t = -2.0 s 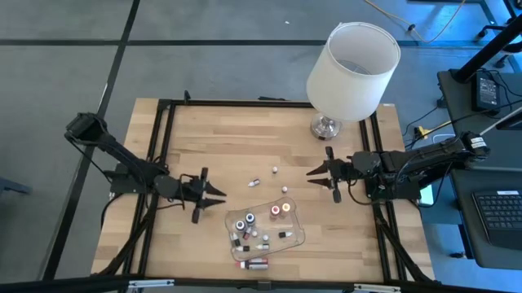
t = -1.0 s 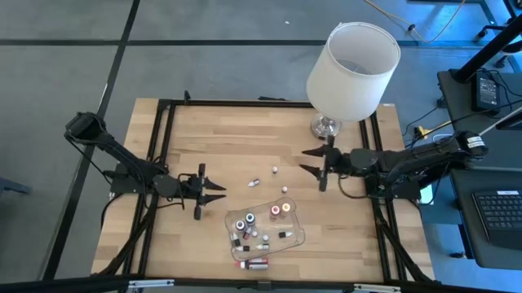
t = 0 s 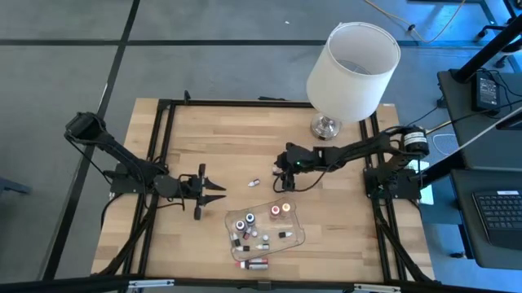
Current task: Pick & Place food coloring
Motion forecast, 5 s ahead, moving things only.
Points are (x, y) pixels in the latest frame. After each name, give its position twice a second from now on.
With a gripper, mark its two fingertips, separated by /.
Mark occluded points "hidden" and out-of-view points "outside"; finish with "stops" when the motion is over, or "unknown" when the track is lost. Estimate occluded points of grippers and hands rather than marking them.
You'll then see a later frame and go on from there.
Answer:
small white-capped dropper bottle: (275, 170) (275, 170) (275, 173) (275, 184) (275, 215) hidden hidden hidden (286, 228) (283, 222) (280, 216)
clear plastic tray with bottles: (264, 229) (264, 229) (264, 229) (264, 229) (264, 229) (264, 228) (264, 228) (264, 228) (264, 228) (263, 222) (261, 216)
robot's right gripper: (273, 175)/(275, 165) (272, 176)/(273, 167) (273, 170)/(273, 167) (273, 192)/(273, 188) (275, 227)/(276, 224) (273, 228)/(274, 222) (268, 235)/(268, 229) (271, 263)/(269, 258) (268, 258)/(268, 257) (259, 241)/(259, 241) (268, 237)/(268, 237)

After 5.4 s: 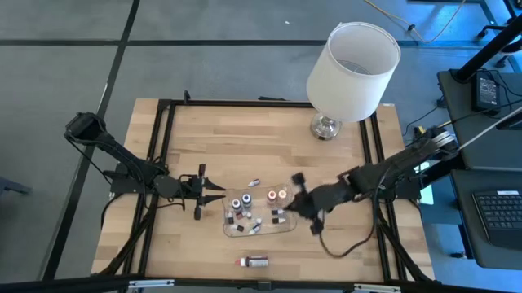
small white-capped dropper bottle: (278, 212) (278, 212) (278, 212) (278, 212) (278, 213) (278, 220) (278, 227) (278, 230) (278, 230) (278, 230) hidden
small white-capped dropper bottle: (254, 183) (254, 183) (254, 183) (254, 183) (254, 183) (254, 183) (254, 183) (256, 187) (258, 194) (261, 201) (259, 215)
clear plastic tray with bottles: (259, 211) (259, 211) (259, 211) (259, 211) (259, 212) (259, 216) (258, 221) stops
robot's right gripper: (283, 211)/(283, 211) (282, 176)/(282, 174) (275, 152)/(279, 138) (257, 153)/(259, 142) (255, 165)/(255, 154) (255, 181)/(254, 170) (258, 187)/(255, 177) (257, 186)/(256, 180) (257, 180)/(257, 177) (262, 190)/(261, 187) (265, 222)/(264, 219)

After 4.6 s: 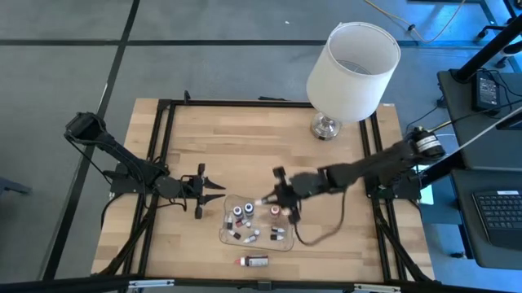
small white-capped dropper bottle: (261, 202) (259, 218) (258, 232) (261, 235) (263, 239) stops
robot's left gripper: (226, 190)/(226, 194) (226, 190)/(226, 194) (226, 190)/(225, 195) (225, 190)/(225, 195) (225, 190)/(225, 195) (226, 190)/(225, 195) (226, 188)/(226, 193) (229, 199)/(228, 204) (236, 237)/(234, 242) (236, 262)/(235, 268) (238, 253)/(238, 258)
robot's right gripper: (264, 201)/(263, 198) (263, 226)/(262, 222) (262, 232)/(261, 229) (268, 234)/(266, 231) (269, 236)/(266, 228) (286, 225)/(284, 216) (303, 210)/(302, 202) (309, 199)/(307, 191) stops

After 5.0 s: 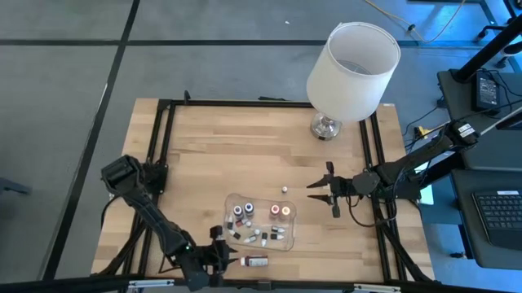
clear plastic tray with bottles: (259, 222) (265, 213) stops
robot's left gripper: (238, 253)/(238, 258) (244, 232)/(245, 237) (239, 237)/(240, 242) (237, 245)/(238, 250) (240, 243)/(241, 249) (242, 246)/(243, 258) (244, 255)/(245, 268) stops

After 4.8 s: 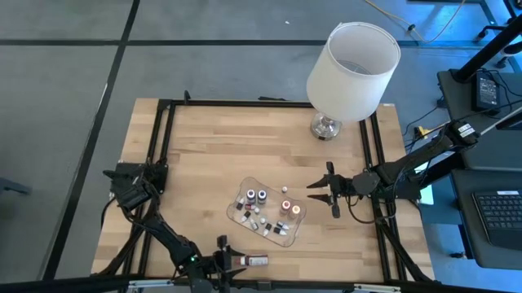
robot's left gripper: (245, 256)/(246, 267) (245, 255)/(246, 266) (245, 257)/(246, 263) (239, 251)/(239, 257) (233, 202)/(233, 208) (202, 173)/(204, 178) (180, 184)/(183, 188) (192, 192)/(194, 196) (191, 191)/(194, 196) (190, 187)/(195, 195) (204, 170)/(208, 178)

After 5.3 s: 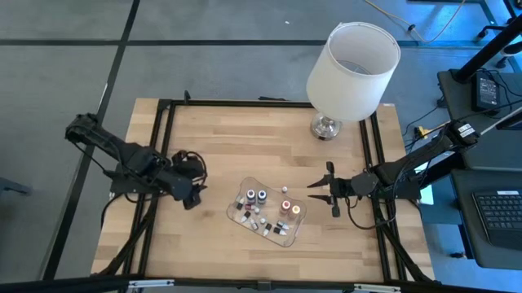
robot's left gripper: (203, 176)/(207, 186) (206, 179)/(209, 190) (203, 182)/(208, 192) (194, 183)/(200, 191) (191, 184)/(199, 192) (189, 183)/(197, 190) (188, 187)/(196, 195) (191, 192)/(197, 198) (193, 192)/(197, 196) (205, 177)/(208, 182) (240, 177)/(241, 182)

